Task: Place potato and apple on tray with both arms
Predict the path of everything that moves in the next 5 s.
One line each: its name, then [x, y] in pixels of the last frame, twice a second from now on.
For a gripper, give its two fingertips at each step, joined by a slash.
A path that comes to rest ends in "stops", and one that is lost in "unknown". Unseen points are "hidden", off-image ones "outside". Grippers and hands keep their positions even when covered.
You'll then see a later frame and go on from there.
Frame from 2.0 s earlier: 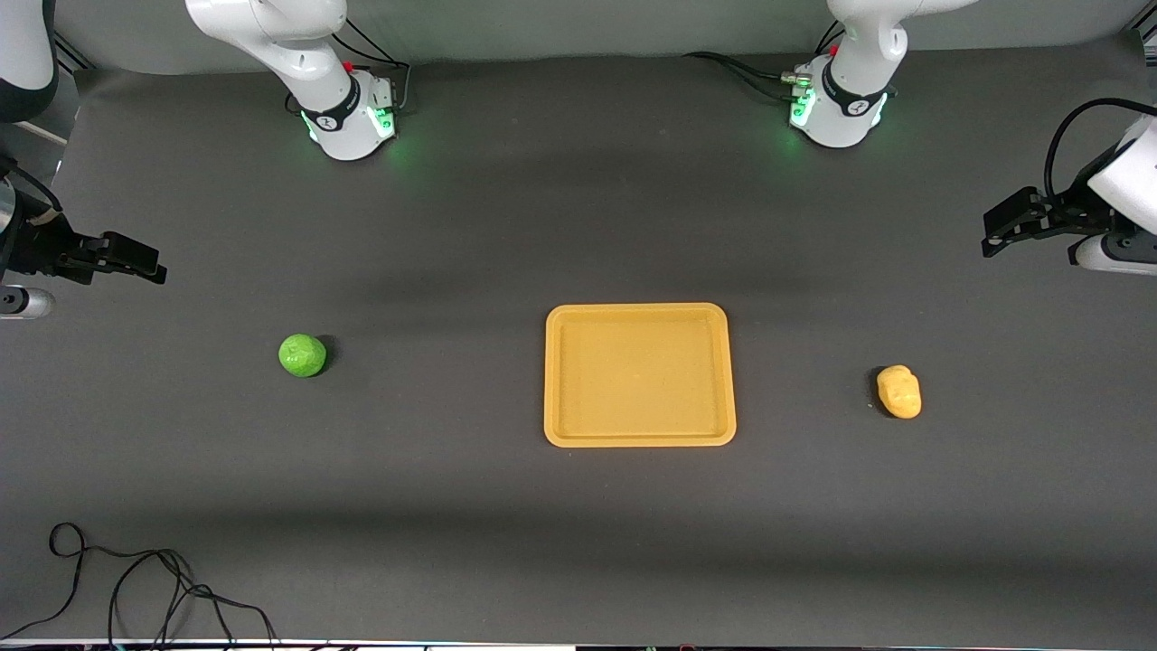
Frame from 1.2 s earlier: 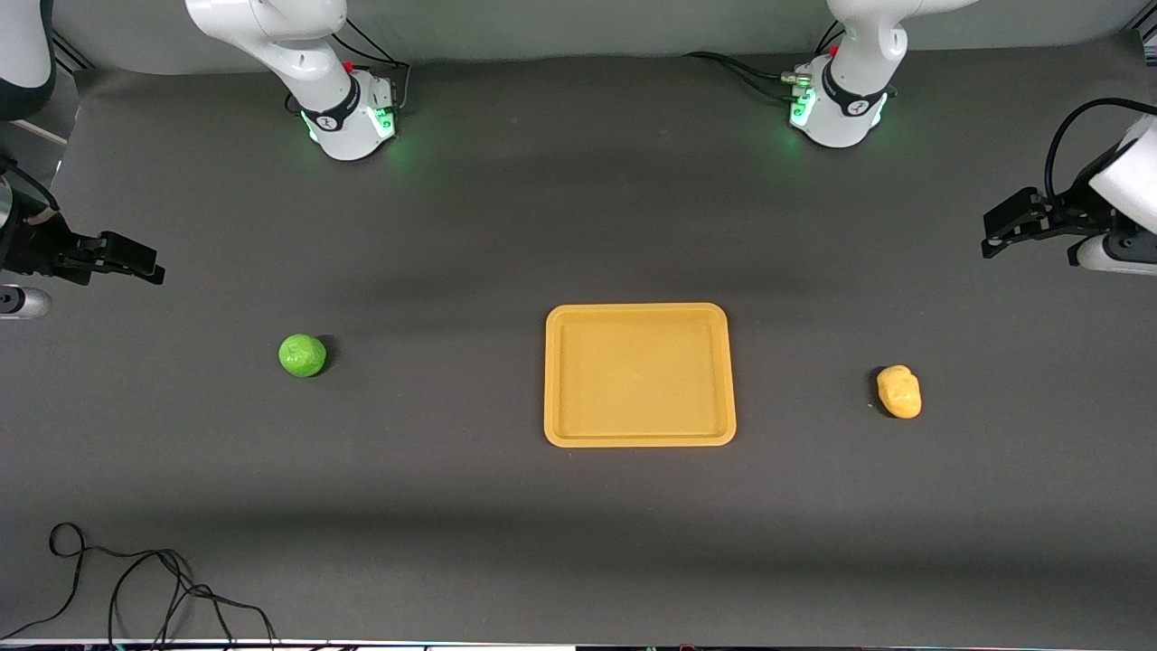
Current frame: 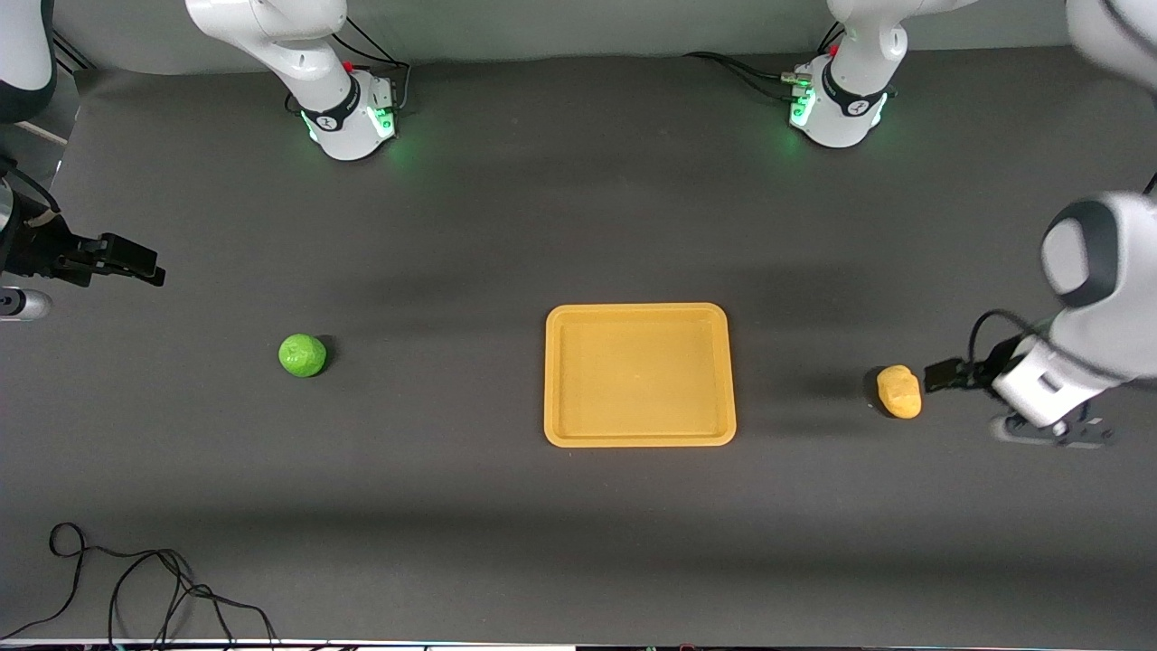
yellow potato: [899, 391] [899, 391] [898, 391] [891, 388] [838, 378] [790, 369] hidden hidden hidden [703, 371] [703, 371]
robot's left gripper: [929, 386]/[989, 390] [886, 415]/[937, 416] [872, 404]/[921, 404] [871, 399]/[911, 399] [851, 398]/[884, 397] [763, 386]/[798, 382] [689, 385]/[721, 380] [684, 381]/[716, 377] [683, 378]/[721, 374] [692, 389]/[742, 383] [797, 384]/[858, 380]
robot's right gripper: [92, 279]/[159, 279] [94, 280]/[161, 280] [94, 280]/[161, 280] [94, 280]/[161, 280] [94, 280]/[161, 280] [95, 280]/[162, 280] [95, 281]/[162, 280] [95, 281]/[162, 281] [100, 276]/[166, 275] [118, 248]/[183, 243] [174, 287]/[232, 280]

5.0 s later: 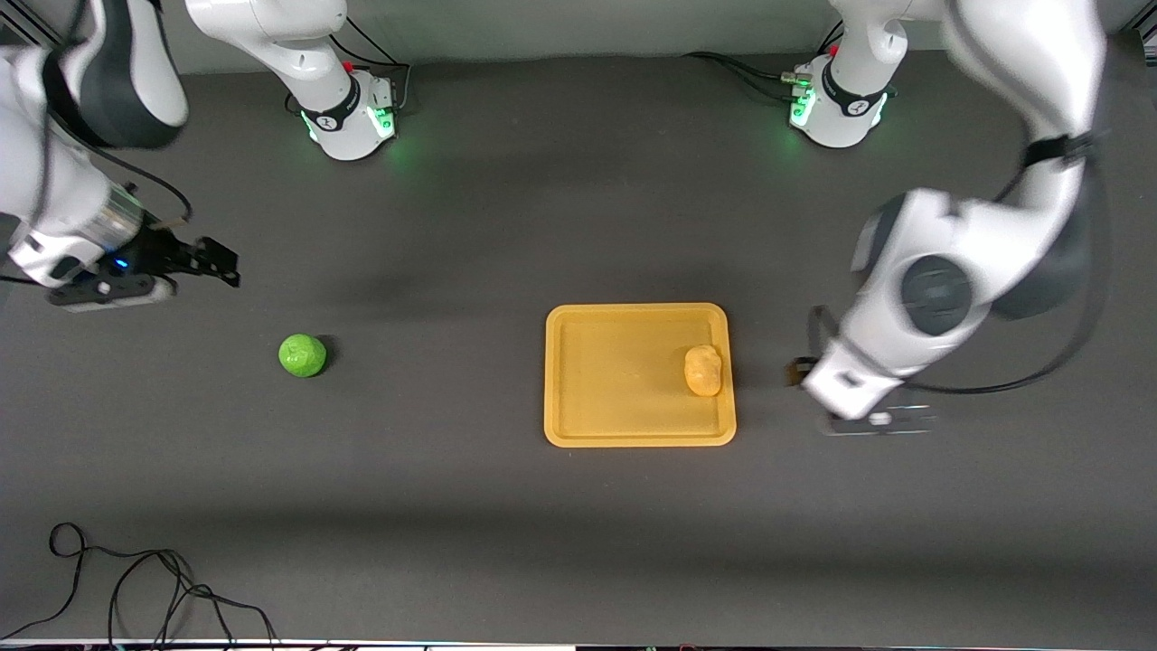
green apple: [302, 354] [302, 354] [302, 354] [303, 356] [305, 357] [308, 357] [311, 358] [450, 348] [591, 337] [627, 354] [625, 368]
robot's left gripper: [808, 382]/[870, 378] [944, 345]/[1015, 336] [954, 310]/[1028, 303] [957, 290]/[1032, 287] [965, 276]/[1043, 274] stops
robot's right gripper: [179, 290]/[236, 283] [231, 337]/[282, 330] [263, 354]/[310, 348] [281, 358]/[325, 352] [280, 364]/[316, 359] [186, 352]/[232, 344] [283, 359]/[333, 351] [488, 345]/[536, 347] [588, 331]/[631, 333] [602, 362]/[640, 363] [604, 370]/[641, 370]

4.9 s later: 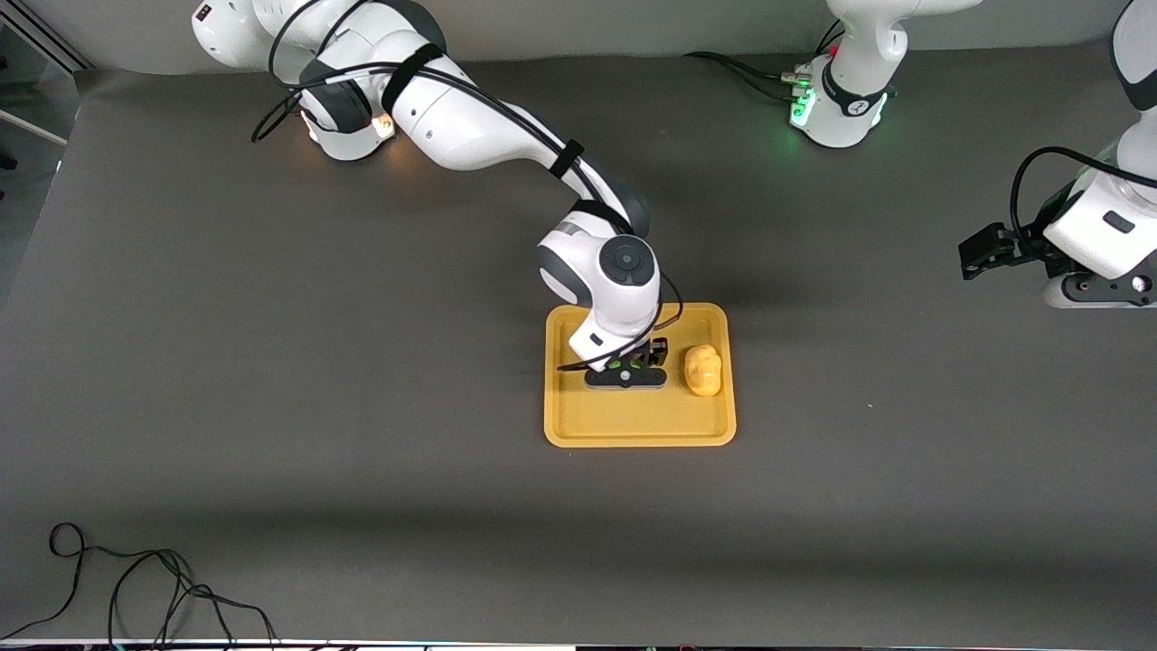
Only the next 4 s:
robot's right gripper: [603, 369]/[640, 369] [604, 372]/[641, 371] [594, 373]/[644, 374] [504, 355]/[567, 356] [337, 334]/[409, 327] [146, 298]/[220, 288] [71, 290]/[144, 285] [66, 292]/[140, 287] [81, 287]/[151, 282]

